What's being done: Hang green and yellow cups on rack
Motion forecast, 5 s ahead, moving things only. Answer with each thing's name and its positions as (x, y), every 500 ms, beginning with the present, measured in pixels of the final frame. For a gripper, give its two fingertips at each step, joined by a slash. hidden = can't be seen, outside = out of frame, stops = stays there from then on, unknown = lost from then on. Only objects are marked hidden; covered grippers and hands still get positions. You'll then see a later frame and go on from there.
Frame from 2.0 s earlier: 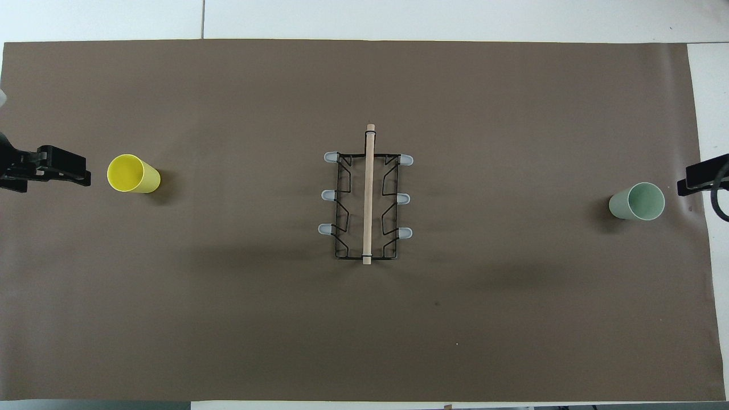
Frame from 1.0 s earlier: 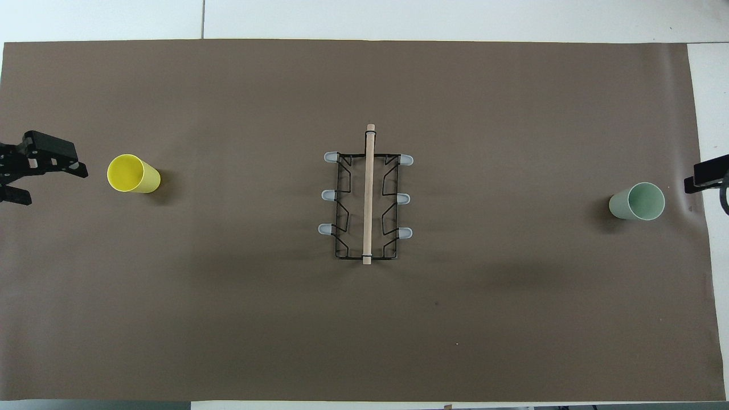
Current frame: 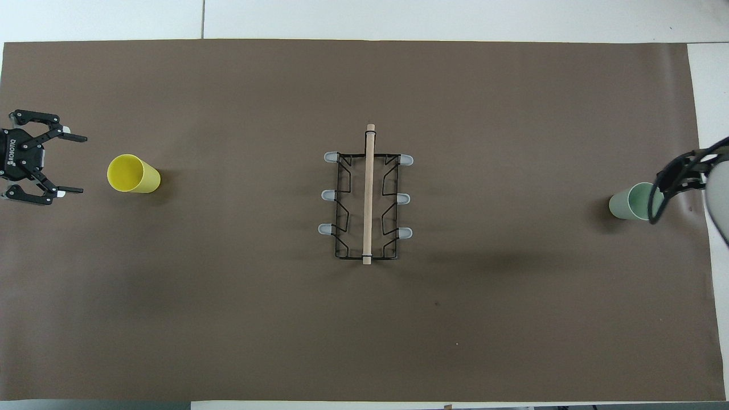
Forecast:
yellow cup: (133, 174) (133, 174) (133, 174) (133, 174) (138, 170) (130, 163) (133, 145) (187, 145) (257, 167) (275, 194) (293, 221)
robot's left gripper: (81, 140)/(78, 188) (89, 151)/(95, 191) (116, 164)/(129, 199) (129, 166)/(145, 199) (144, 160)/(161, 193) (141, 155)/(154, 178) (136, 132)/(147, 161) (183, 124)/(184, 156) (242, 142)/(235, 173) (278, 178)/(266, 207) (288, 199)/(274, 227)
robot's right gripper: outside/(663, 192) (672, 171)/(620, 196) (651, 157)/(633, 201) (604, 165)/(608, 207) (601, 180)/(609, 219) (612, 176)/(621, 215) (623, 173)/(632, 212) (631, 178)/(639, 218) (643, 181)/(650, 220) (652, 188)/(650, 217) (647, 186)/(629, 212)

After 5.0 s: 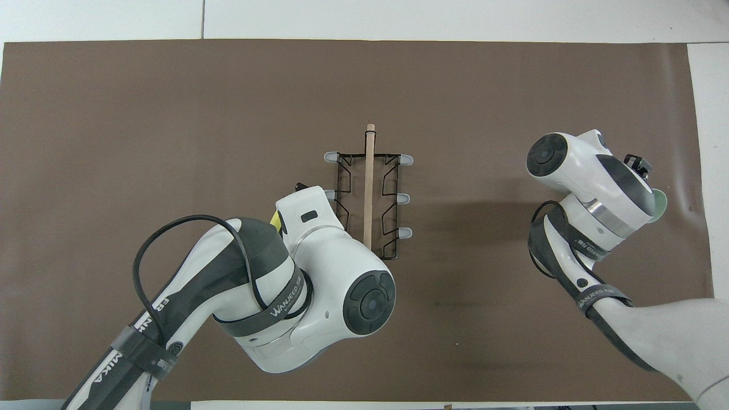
yellow cup: (293, 221) (310, 230) hidden (331, 231) stops
pale green cup: (646, 205) hidden (641, 211) (632, 218) (602, 207) (550, 207) (475, 233) (434, 229) (408, 229) stops
robot's left gripper: (287, 198)/(274, 226) (307, 208)/(292, 236) (327, 207)/(306, 244) (306, 187)/(276, 231) (236, 176)/(191, 205) (174, 172)/(124, 191) (120, 166)/(64, 179) (74, 178)/(13, 185) stops
robot's right gripper: (647, 185)/(629, 212) (645, 201)/(619, 223) (659, 202)/(637, 222) (632, 214)/(617, 235) (586, 196)/(579, 221) (523, 193)/(524, 219) (460, 216)/(459, 246) (423, 210)/(417, 243) (396, 210)/(388, 240) (395, 207)/(387, 237) (396, 214)/(388, 243)

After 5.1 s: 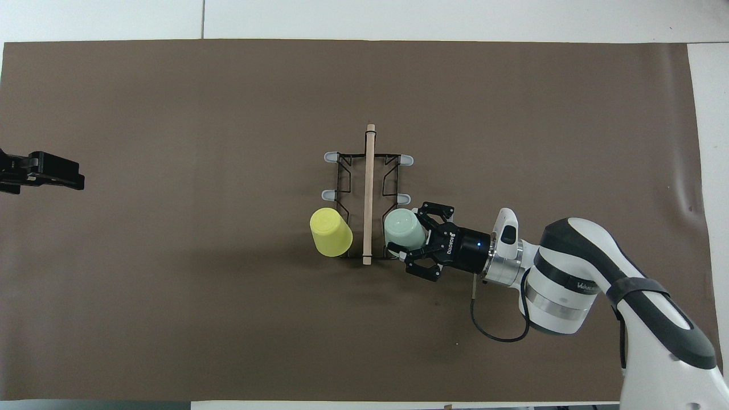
robot's right gripper: (397, 214)/(388, 243) (406, 209)/(394, 248) (454, 206)/(446, 246) (526, 202)/(521, 240) (570, 166)/(552, 198) (601, 150)/(571, 176) (655, 161)/(608, 172) (716, 209)/(655, 209) (715, 212)/(651, 210) (728, 207)/(665, 202) outside/(669, 196)

